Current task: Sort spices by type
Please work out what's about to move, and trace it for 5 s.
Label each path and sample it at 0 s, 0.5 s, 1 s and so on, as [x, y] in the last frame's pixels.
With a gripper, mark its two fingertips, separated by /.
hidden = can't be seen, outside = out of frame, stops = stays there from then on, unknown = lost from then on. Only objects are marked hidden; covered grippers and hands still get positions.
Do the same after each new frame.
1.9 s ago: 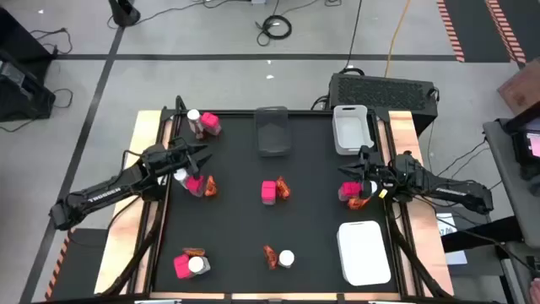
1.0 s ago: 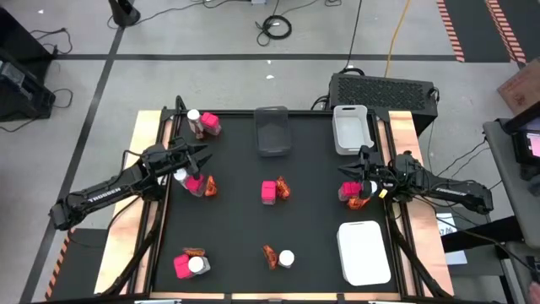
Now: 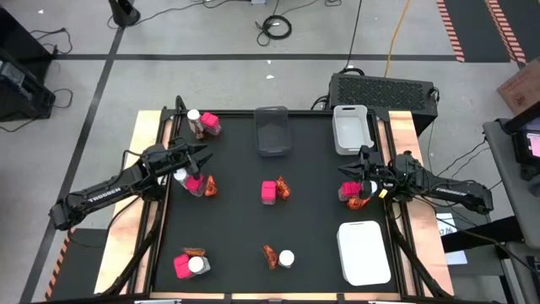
left gripper: [208, 145]/[213, 154] [208, 145]/[213, 154] [208, 145]/[213, 154] [208, 145]/[213, 154] [209, 146]/[213, 153] [208, 141]/[211, 148] [191, 114]/[194, 124] [197, 110]/[201, 122] [205, 105]/[209, 117] [210, 111]/[213, 124] [222, 114]/[225, 129]
right gripper: [338, 167]/[339, 171] [338, 167]/[339, 171] [339, 166]/[339, 169] [341, 160]/[341, 163] [359, 142]/[359, 145] [332, 132]/[332, 135] [316, 121]/[314, 126] [307, 135]/[305, 147] [319, 149]/[319, 161] [322, 148]/[322, 161] [328, 159]/[332, 171]

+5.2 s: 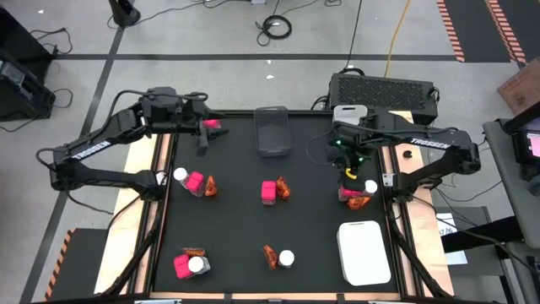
orange-brown spice packet: [359, 203] [359, 203] [359, 203] [359, 203] [356, 203] [355, 203] [355, 203] [353, 202] [347, 192] [347, 173] [350, 154]
left gripper: [227, 116]/[229, 131] [246, 127]/[251, 139] [246, 127]/[251, 140] [246, 124]/[251, 136] [248, 126]/[252, 138] [248, 128]/[252, 142] [249, 131]/[251, 145] [239, 128]/[242, 141] [232, 125]/[236, 137] [228, 123]/[232, 136] [224, 123]/[227, 135]
right gripper: [330, 163]/[336, 176] [358, 175]/[361, 187] [360, 187]/[365, 200] [359, 193]/[364, 206] [354, 195]/[361, 207] [352, 196]/[359, 207] [352, 198]/[357, 206] [351, 198]/[356, 205] [345, 187]/[351, 192] [345, 169]/[351, 173] [347, 150]/[353, 154]

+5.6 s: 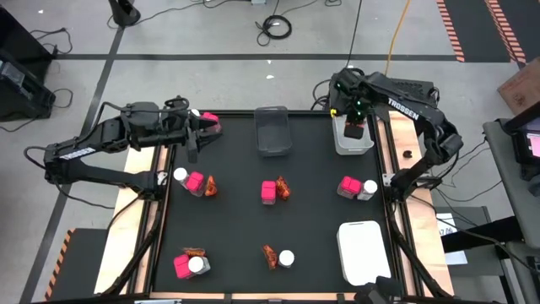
orange-brown spice packet: [210, 186] [210, 186] [210, 186] [210, 186] [210, 186] [210, 186] [210, 186] [211, 186] [212, 186] [216, 185] [224, 185]
left gripper: [219, 122]/[222, 133] [219, 124]/[222, 136] [219, 126]/[222, 139] [226, 128]/[229, 141] [242, 131]/[244, 144] [234, 149]/[238, 160] [220, 170]/[227, 179] [216, 173]/[221, 184] [212, 177]/[216, 189] [215, 179]/[217, 190] [222, 182]/[224, 187]
right gripper: [350, 127]/[355, 132] [348, 131]/[356, 137] [346, 130]/[357, 137] [347, 127]/[358, 135] [352, 125]/[361, 135] [336, 143]/[340, 154] [313, 165]/[313, 177] [300, 165]/[304, 175] [286, 164]/[295, 172] [283, 156]/[294, 164] [288, 143]/[296, 152]

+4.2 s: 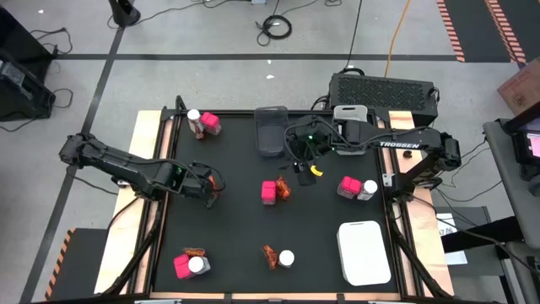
orange-brown spice packet: [212, 186] [219, 185] [234, 176] [268, 159] [298, 157] [302, 165] [299, 165] [299, 165] [299, 165] [299, 165] [308, 157]
left gripper: [211, 178]/[213, 191] [218, 180]/[220, 189] [233, 172]/[234, 178] [267, 155]/[268, 161] [298, 154]/[297, 160] [305, 160]/[301, 168] [305, 154]/[297, 165] [264, 154]/[263, 166] [234, 158]/[238, 169] stops
right gripper: [281, 164]/[292, 171] [285, 151]/[295, 159] [297, 137]/[303, 147] [315, 130]/[316, 142] [320, 134]/[321, 145] [322, 136]/[324, 147] [322, 136]/[324, 147] [309, 145]/[312, 156] [299, 153]/[304, 164] [296, 160]/[302, 167] [306, 153]/[312, 158]

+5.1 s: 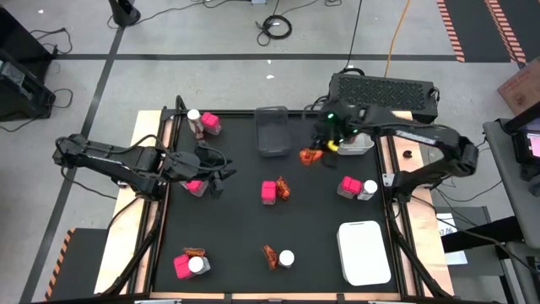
orange-brown spice packet: [310, 155] [335, 115] [343, 109] [344, 110] [343, 112] [342, 114] stops
left gripper: [232, 160]/[237, 171] [235, 148]/[240, 158] [233, 134]/[239, 142] stops
right gripper: [309, 151]/[314, 156] [333, 111]/[338, 116] [341, 107]/[346, 111] [342, 107]/[347, 112] [340, 110]/[345, 114] [339, 112]/[344, 117] [337, 112]/[348, 119] [337, 110]/[348, 117] [339, 120]/[350, 127] [342, 127]/[352, 135] [342, 126]/[351, 132]

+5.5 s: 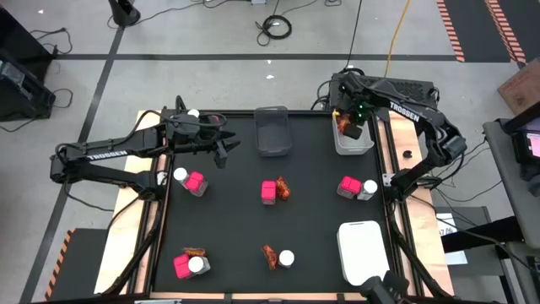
orange-brown spice packet: hidden hidden hidden hidden hidden hidden [199, 131] [201, 132] [209, 137] [218, 142] [224, 146]
left gripper: [235, 133]/[240, 142] [235, 134]/[240, 142] [236, 135]/[240, 143] [229, 143]/[233, 151] [212, 155]/[218, 162] [203, 139]/[211, 145] [193, 127]/[203, 128] [197, 130]/[206, 129] [205, 134]/[213, 133] [214, 138]/[220, 137] [221, 142]/[226, 140]
right gripper: [343, 124]/[349, 129] [340, 120]/[348, 126] [336, 118]/[347, 125] [326, 116]/[336, 125] [306, 122]/[312, 134] [290, 135]/[294, 146] [290, 135]/[294, 146] [291, 135]/[294, 146] [293, 137]/[296, 147] [295, 138]/[298, 149] [297, 139]/[300, 149]

